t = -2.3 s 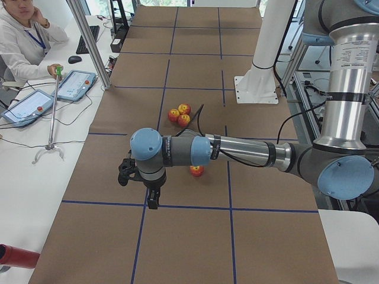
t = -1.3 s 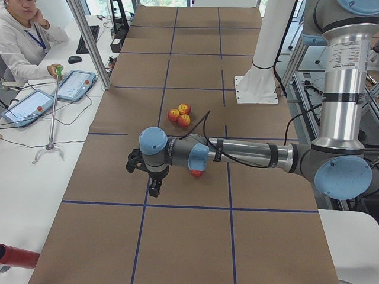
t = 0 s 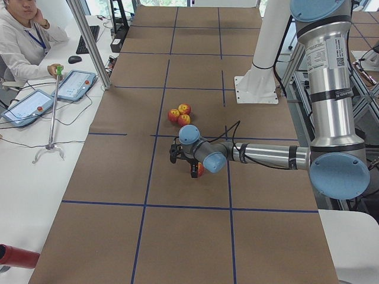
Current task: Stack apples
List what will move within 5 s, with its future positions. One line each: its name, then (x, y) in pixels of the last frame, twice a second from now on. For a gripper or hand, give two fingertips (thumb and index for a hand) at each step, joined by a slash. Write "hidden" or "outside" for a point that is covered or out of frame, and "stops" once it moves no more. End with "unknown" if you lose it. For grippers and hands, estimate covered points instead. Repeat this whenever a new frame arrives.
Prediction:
red-yellow apple: (197, 170) (197, 170) (194, 162) (185, 134) (181, 118) (181, 111) (181, 107) stops
hand on the left: (34, 18)/(35, 10) (34, 18)/(35, 10) (34, 18)/(35, 10) (34, 18)/(35, 10) (34, 18)/(35, 10) (34, 18)/(35, 10) (34, 18)/(34, 9) (33, 15)/(33, 6) (32, 12)/(31, 3) (32, 10)/(30, 1) (32, 10)/(28, 1)
robot's left gripper: (195, 175)/(196, 159) (198, 176)/(198, 161) (198, 172)/(199, 161) (190, 142)/(190, 130) (179, 113)/(179, 103) (181, 111)/(181, 102) (183, 112)/(183, 103) (184, 113)/(183, 105) (184, 114)/(184, 104) (184, 112)/(184, 101) (179, 111)/(179, 99)

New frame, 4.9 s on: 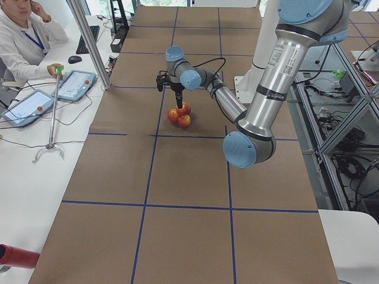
robot's left gripper: (180, 109)/(180, 97) (175, 126)/(177, 113) (168, 158)/(174, 142) (167, 194)/(174, 174) (168, 200)/(174, 179) (169, 200)/(174, 180) (168, 203)/(173, 182) stops

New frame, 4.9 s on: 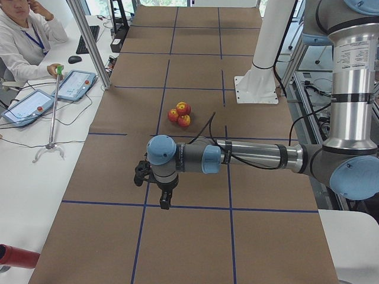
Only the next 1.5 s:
hand on the left: (31, 7)/(27, 1) (32, 6)/(28, 1) (39, 7)/(37, 1) (47, 8)/(46, 2)

